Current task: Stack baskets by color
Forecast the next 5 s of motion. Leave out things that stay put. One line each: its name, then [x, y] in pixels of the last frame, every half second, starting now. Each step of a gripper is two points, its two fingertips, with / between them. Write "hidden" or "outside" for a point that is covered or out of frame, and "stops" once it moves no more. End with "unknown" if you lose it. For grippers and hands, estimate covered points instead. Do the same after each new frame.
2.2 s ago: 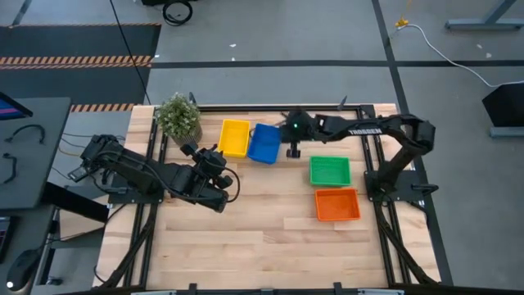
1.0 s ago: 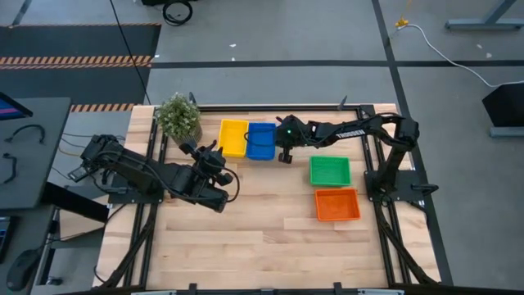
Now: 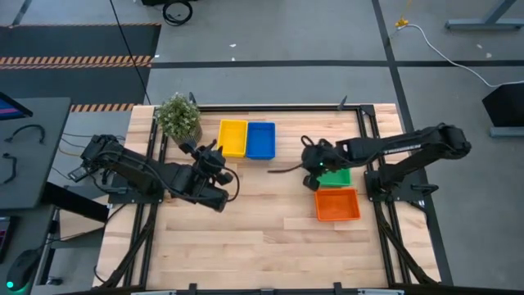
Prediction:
green basket: [330, 170] [330, 170] [332, 166] [297, 139] [292, 138] stops
orange basket: [337, 205] [337, 205] [337, 205] [337, 205] [337, 205] [337, 205] [337, 205] [337, 205] [337, 205] [337, 196] [329, 160]
robot's right gripper: [302, 167]/[302, 167] [306, 172]/[313, 165] [310, 174]/[315, 168] [294, 159]/[294, 158] [287, 155]/[287, 154] [284, 157]/[284, 154] [291, 159]/[292, 153] [301, 198]/[303, 193] [313, 201]/[322, 193] [316, 205]/[321, 201] [322, 178]/[322, 177]

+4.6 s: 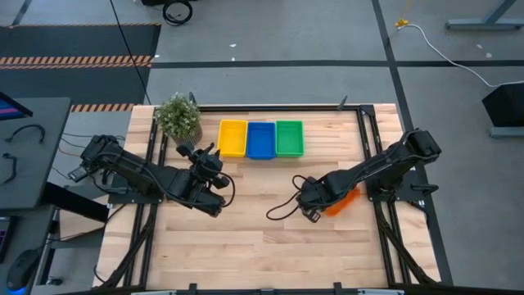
orange basket: [337, 194] [327, 152] [319, 137] stops
robot's left gripper: [214, 144]/[219, 149] [214, 145]/[219, 150] [214, 143]/[218, 148] [213, 141]/[218, 146] [213, 141]/[218, 146] [213, 141]/[218, 146] [213, 143]/[218, 147] [213, 143]/[217, 148] [208, 139]/[210, 141] [238, 141]/[238, 141] [237, 148]/[237, 148]
robot's right gripper: [317, 204]/[320, 201] [322, 172]/[322, 171] [316, 157]/[316, 156] [315, 157]/[315, 152] [313, 156]/[312, 149] [339, 130]/[339, 130] [332, 134]/[332, 134] [330, 135]/[331, 135] [327, 137]/[327, 137] [287, 171]/[287, 170] [280, 181]/[280, 181]

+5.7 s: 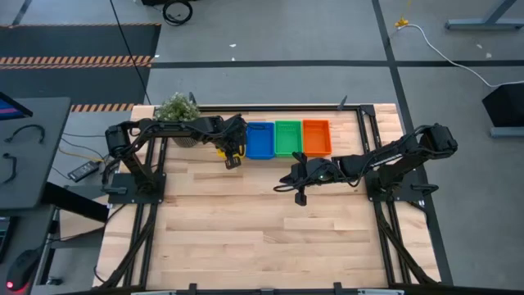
robot's left gripper: [239, 152]/[239, 152] [243, 141]/[243, 142] [242, 139]/[242, 140] [242, 143]/[242, 143] [241, 143]/[241, 143] [241, 143]/[241, 143] [241, 142]/[241, 143] [241, 142]/[241, 143] [240, 143]/[240, 144] [241, 143]/[241, 144] [242, 147]/[242, 147]
robot's right gripper: [280, 181]/[280, 181] [288, 164]/[288, 164] [282, 150]/[282, 150] [279, 149]/[279, 149] [290, 169]/[290, 169] [289, 163]/[289, 162] [290, 159]/[290, 159] [291, 161]/[291, 161] [297, 161]/[297, 161] [313, 143]/[313, 143] [311, 152]/[311, 152]

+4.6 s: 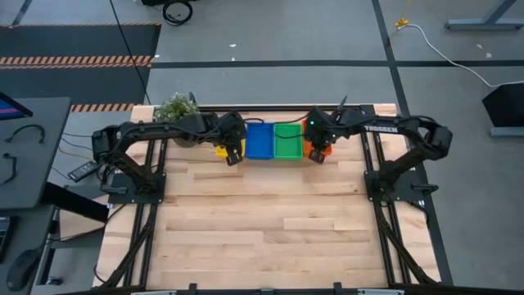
robot's left gripper: [241, 144]/[241, 145] [242, 147]/[242, 147] [242, 147]/[242, 147] [242, 147]/[242, 147] [242, 147]/[242, 147] [242, 147]/[242, 147] [242, 147]/[242, 147] [242, 144]/[243, 145] [242, 149]/[242, 149] [242, 150]/[242, 151] [233, 153]/[233, 154]
robot's right gripper: [312, 146]/[312, 146] [311, 152]/[311, 152] [312, 155]/[312, 155] [315, 172]/[315, 172] [317, 165]/[317, 165] [316, 162]/[316, 162] [314, 165]/[314, 165] [333, 134]/[333, 134] [333, 134]/[333, 134] [332, 132]/[332, 132] [321, 143]/[321, 143]

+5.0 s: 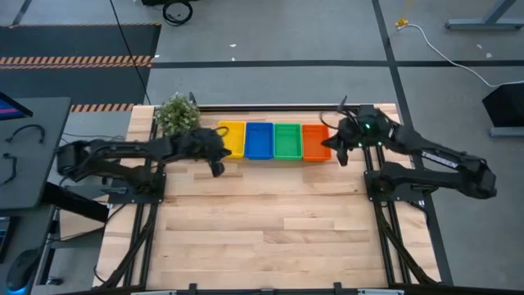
robot's left gripper: [233, 153]/[233, 154] [225, 145]/[225, 145] [224, 147]/[224, 147] [204, 142]/[204, 142] [202, 155]/[202, 155] [205, 162]/[205, 162] stops
robot's right gripper: [321, 143]/[321, 143] [323, 168]/[323, 167] [326, 174]/[326, 174] [327, 176]/[327, 176] [327, 176]/[327, 176] [327, 176]/[327, 176] [327, 176]/[327, 176] [327, 176]/[327, 176] [326, 171]/[326, 170] stops

